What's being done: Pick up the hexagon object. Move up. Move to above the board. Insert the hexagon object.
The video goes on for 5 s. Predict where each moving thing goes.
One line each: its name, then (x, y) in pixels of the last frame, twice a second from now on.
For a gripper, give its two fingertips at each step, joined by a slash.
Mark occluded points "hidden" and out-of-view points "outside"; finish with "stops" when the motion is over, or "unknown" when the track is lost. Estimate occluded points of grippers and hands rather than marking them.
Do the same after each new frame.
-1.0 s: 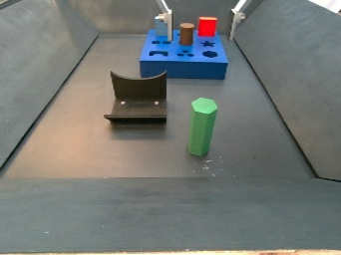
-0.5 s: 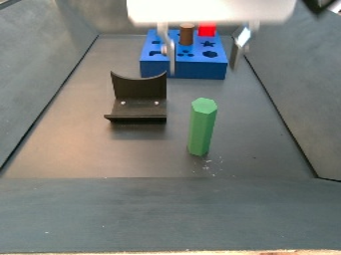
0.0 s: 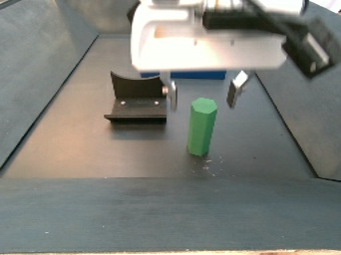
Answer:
green hexagonal peg: (202, 127) (202, 127) (205, 127) (201, 127) (200, 124) (202, 108) (210, 85) (221, 56) (227, 20) (221, 4) (214, 2)
gripper: (178, 112)/(226, 110) (180, 128)/(227, 125) (194, 130)/(215, 129) (190, 129)/(211, 128) (190, 128)/(211, 127) (190, 106)/(214, 105) (197, 89)/(223, 88) (207, 58)/(237, 59) (216, 6)/(252, 9) outside outside

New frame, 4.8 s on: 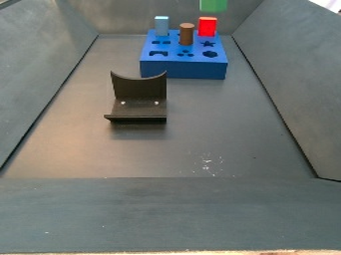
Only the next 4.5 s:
green hexagonal peg: (214, 2) hidden hidden hidden hidden hidden (211, 27) (211, 33) (215, 41) (218, 49)
gripper: outside outside outside outside outside (205, 8)/(220, 8) (203, 28)/(218, 28) (203, 34)/(217, 34) (211, 43)/(225, 42) (210, 51)/(224, 50)

